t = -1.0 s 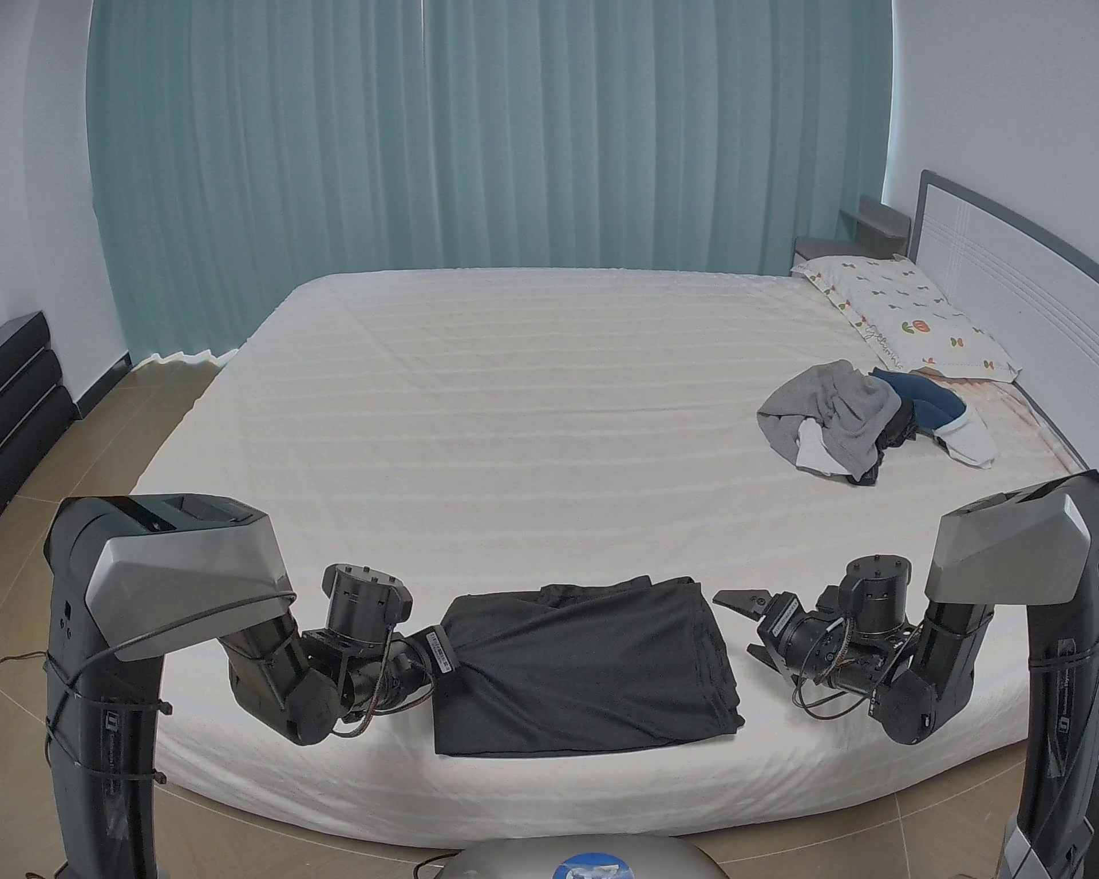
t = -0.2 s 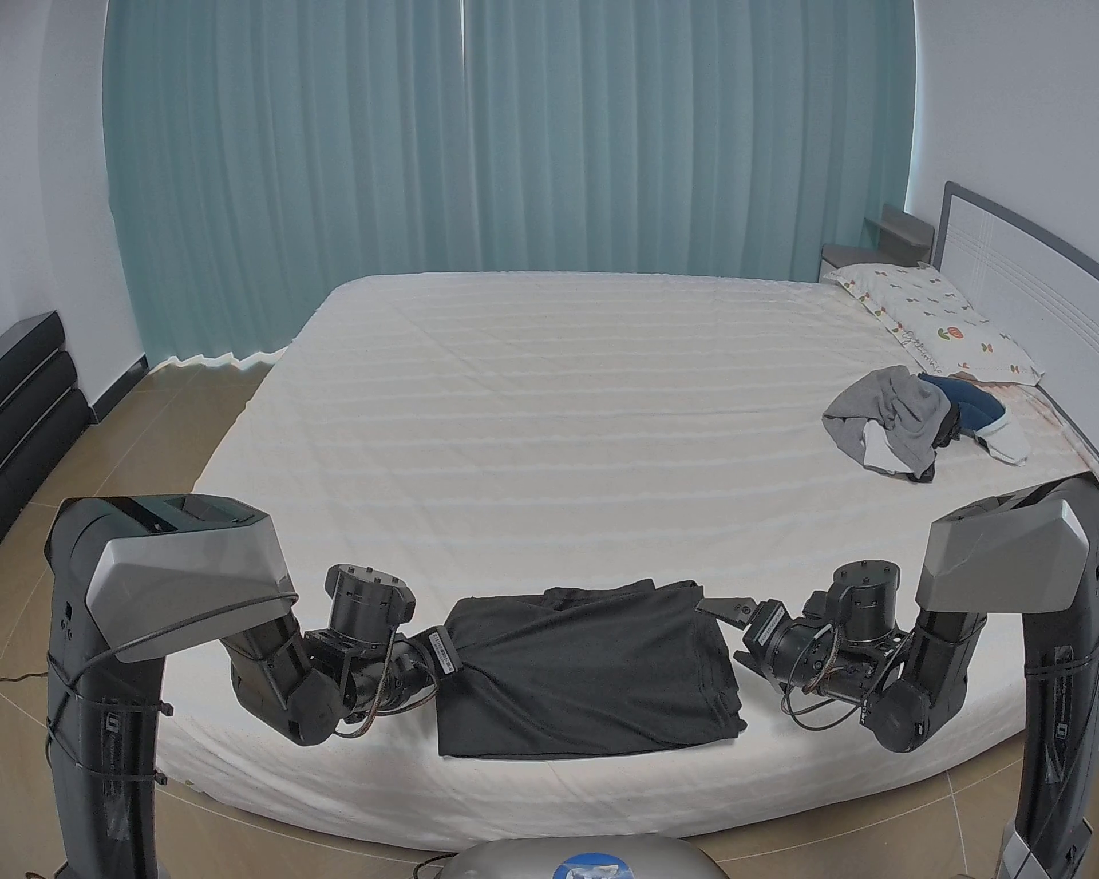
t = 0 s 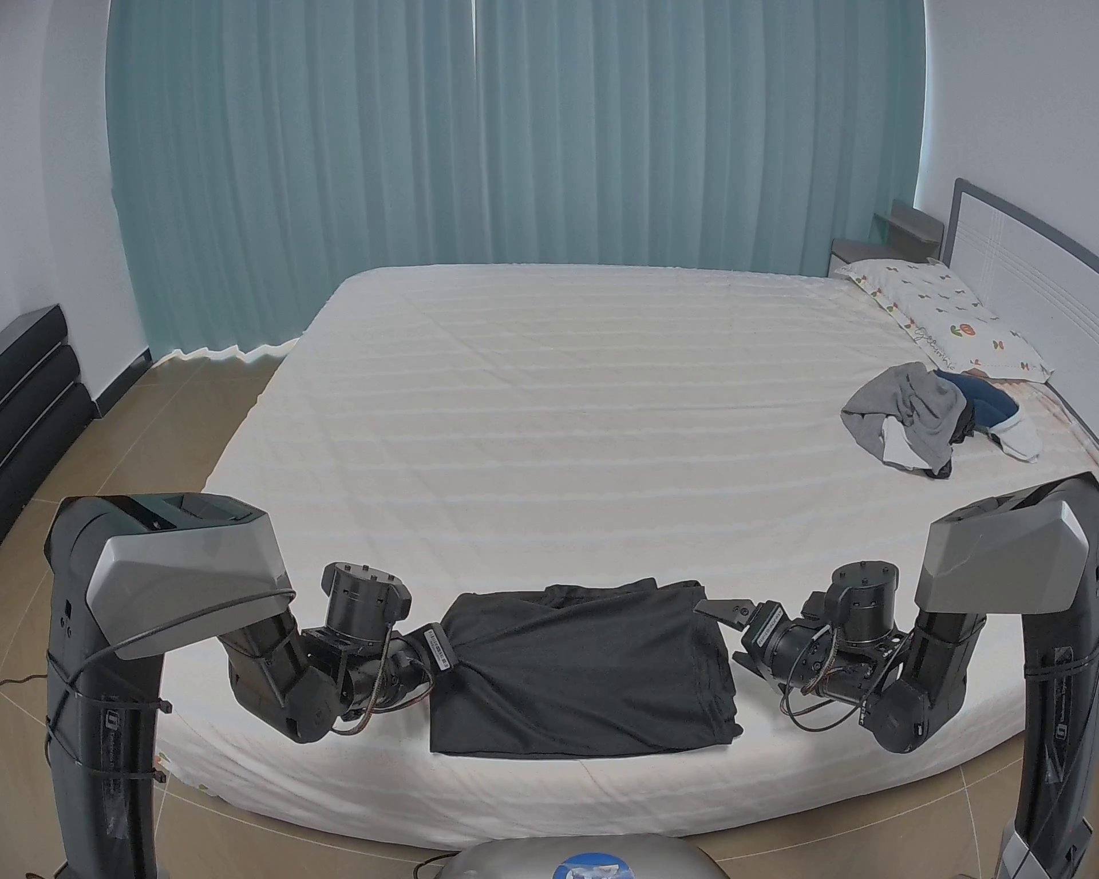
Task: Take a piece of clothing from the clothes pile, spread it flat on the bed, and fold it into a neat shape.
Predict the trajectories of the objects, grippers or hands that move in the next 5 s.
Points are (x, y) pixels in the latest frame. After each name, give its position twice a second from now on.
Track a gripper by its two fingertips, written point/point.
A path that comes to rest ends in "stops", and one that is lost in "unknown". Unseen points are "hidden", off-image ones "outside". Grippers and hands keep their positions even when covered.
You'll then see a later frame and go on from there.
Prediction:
robot's left gripper: (440, 654)/(444, 652) (440, 664)/(452, 659) (428, 638)/(490, 604) (457, 619)/(467, 614) (439, 613)/(442, 611) (386, 610)/(440, 566) (281, 529)/(337, 475) (140, 485)/(201, 434) (1, 554)/(60, 539) outside/(2, 642) outside/(37, 700)
robot's right gripper: (702, 598)/(736, 646) (702, 599)/(736, 647) (702, 600)/(737, 647) (702, 599)/(736, 647) (707, 600)/(741, 648) (739, 587)/(776, 630) (848, 541)/(888, 575) (953, 596)/(994, 599) (1018, 708)/(1069, 662) (1040, 741)/outside (1035, 737)/outside

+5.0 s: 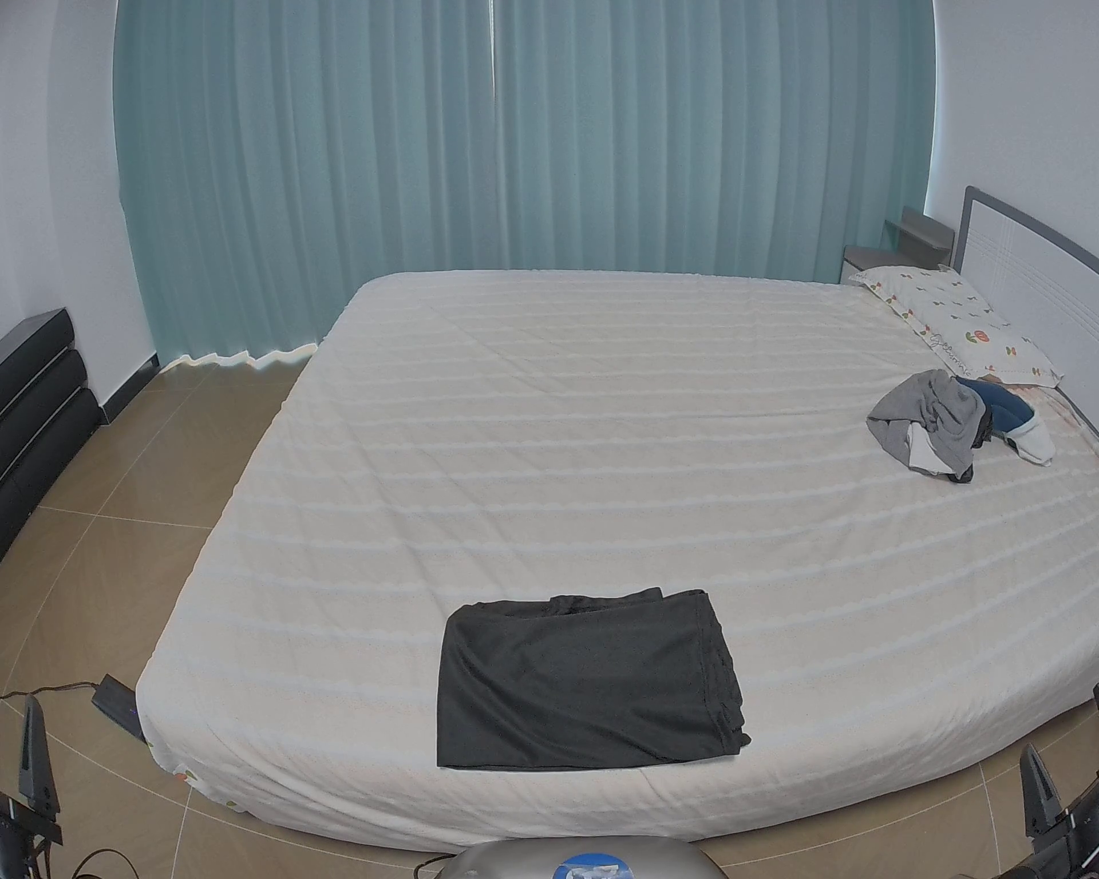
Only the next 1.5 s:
robot's left gripper: outside/(41, 702) (32, 719)/(109, 756) (32, 722)/(103, 751) (56, 734)/(135, 778)
robot's right gripper: (1035, 737)/outside (1026, 746)/(1086, 704) stops

